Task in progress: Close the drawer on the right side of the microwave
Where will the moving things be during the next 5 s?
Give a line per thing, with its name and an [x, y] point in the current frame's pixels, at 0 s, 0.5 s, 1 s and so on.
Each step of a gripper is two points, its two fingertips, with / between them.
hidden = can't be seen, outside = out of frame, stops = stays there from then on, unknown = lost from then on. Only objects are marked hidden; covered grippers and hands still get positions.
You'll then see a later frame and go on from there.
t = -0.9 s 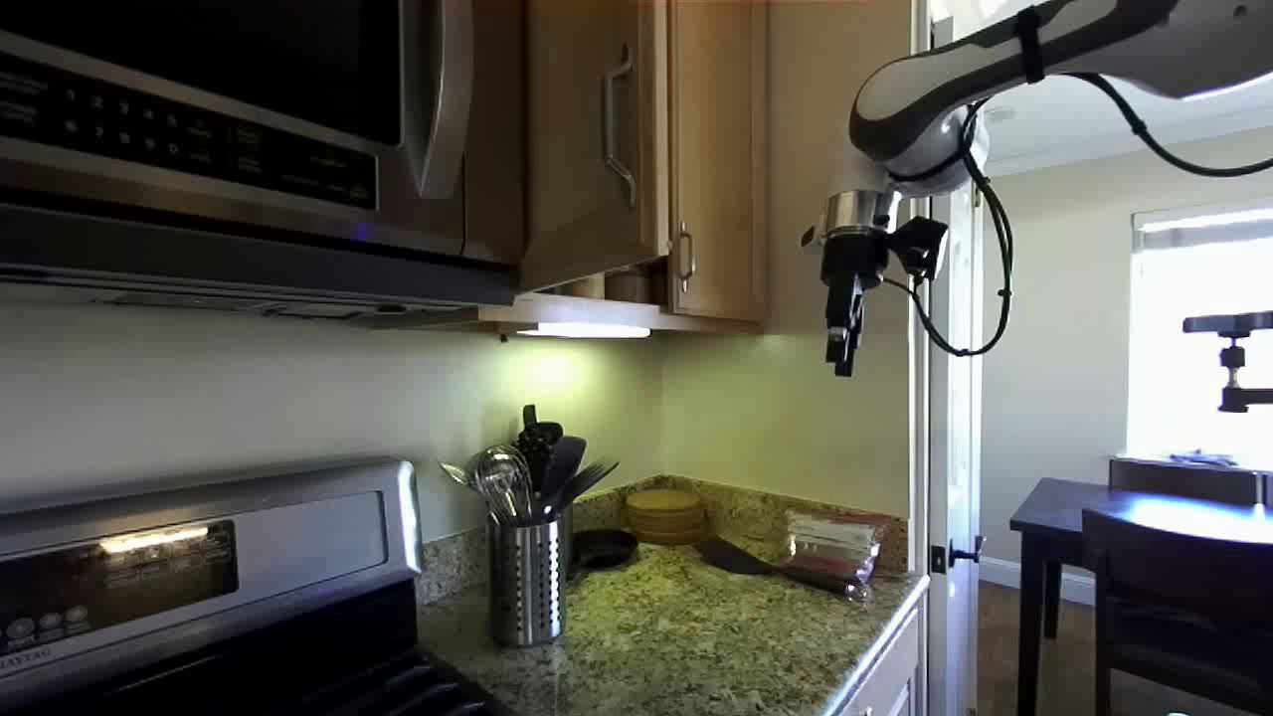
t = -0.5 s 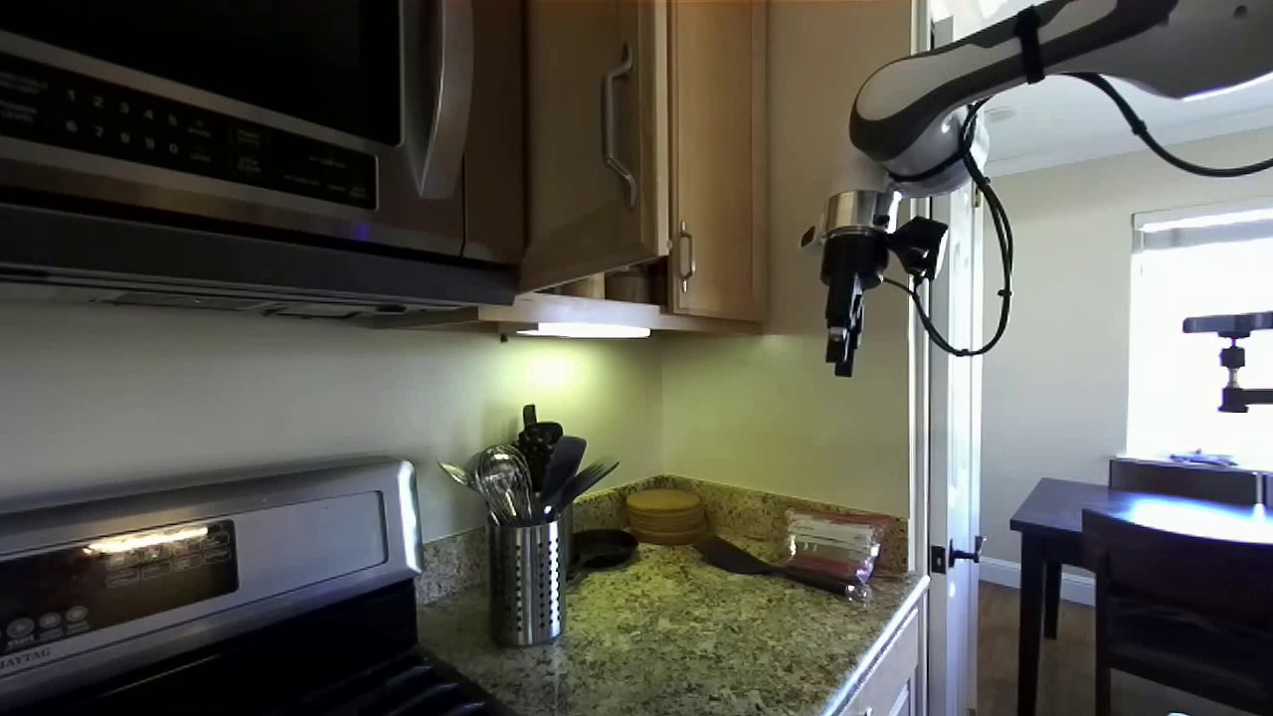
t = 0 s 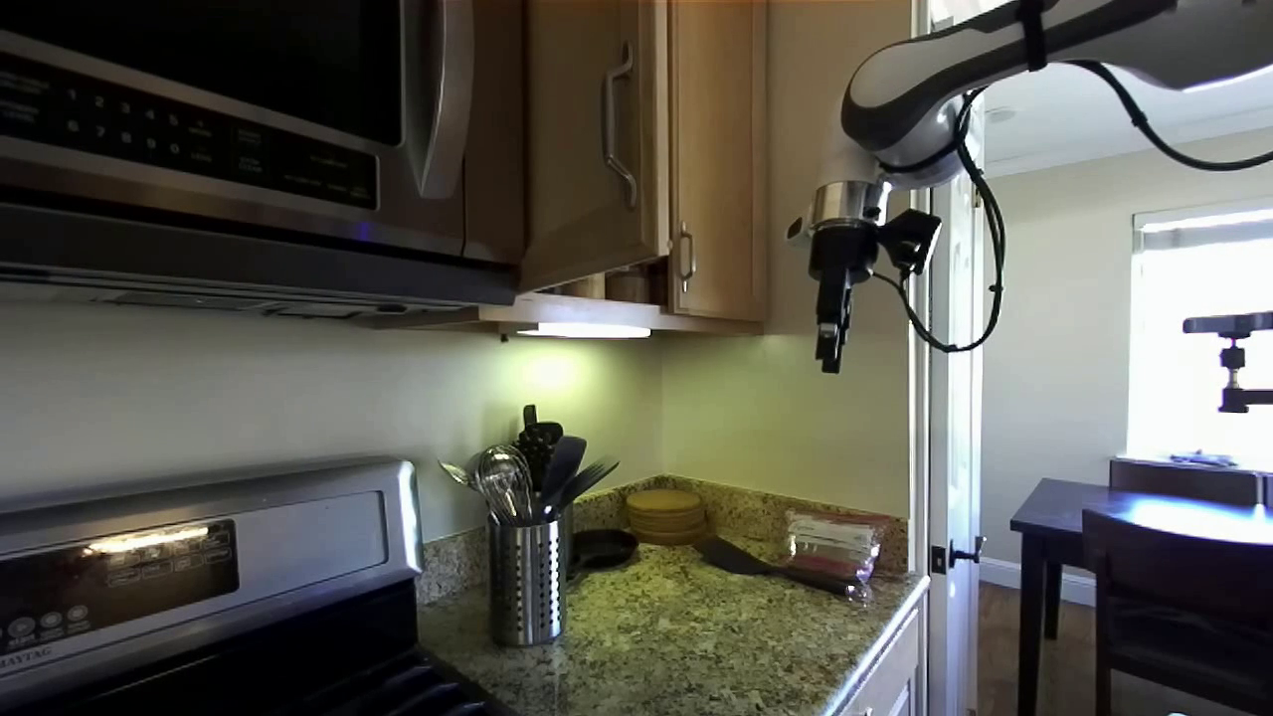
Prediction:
gripper: [829, 371]/[825, 360] [787, 315]/[785, 300] [735, 242]/[728, 228] [729, 219]/[718, 205] [727, 198]/[719, 180] [745, 132]/[742, 100] [720, 66]/[726, 7] outside outside [650, 15]/outside [672, 30]/[638, 8]

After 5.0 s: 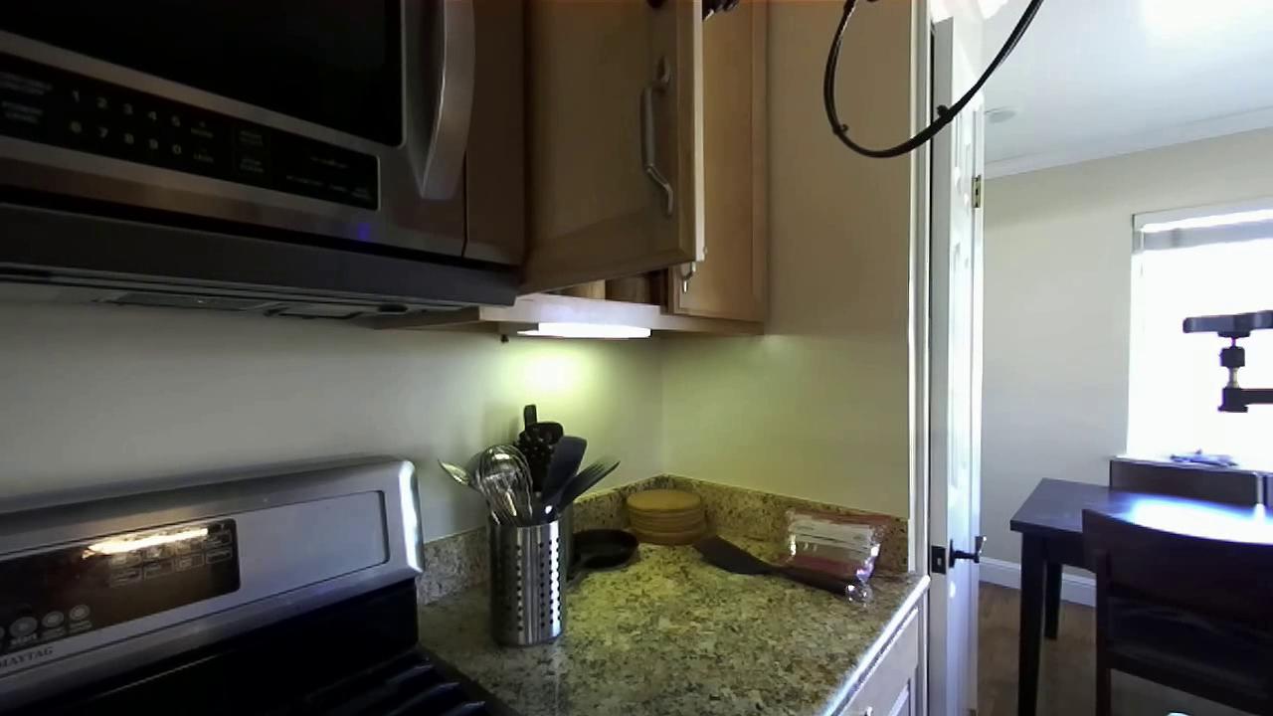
wooden cabinet door with metal handle: [611, 135] [637, 141] [650, 146] [645, 147] [651, 146] [652, 144] [651, 144] [645, 146] [635, 148] [629, 149] [625, 149]
gripper: [672, 30]/[638, 8] [742, 60]/[708, 55] [769, 171]/[736, 185] [761, 199]/[730, 216] [781, 192]/[766, 196] [782, 185]/[770, 187] [783, 174]/[767, 190] [781, 186]/[763, 211] [779, 200]/[765, 228] [789, 226]/[788, 248] [798, 259]/[804, 267]

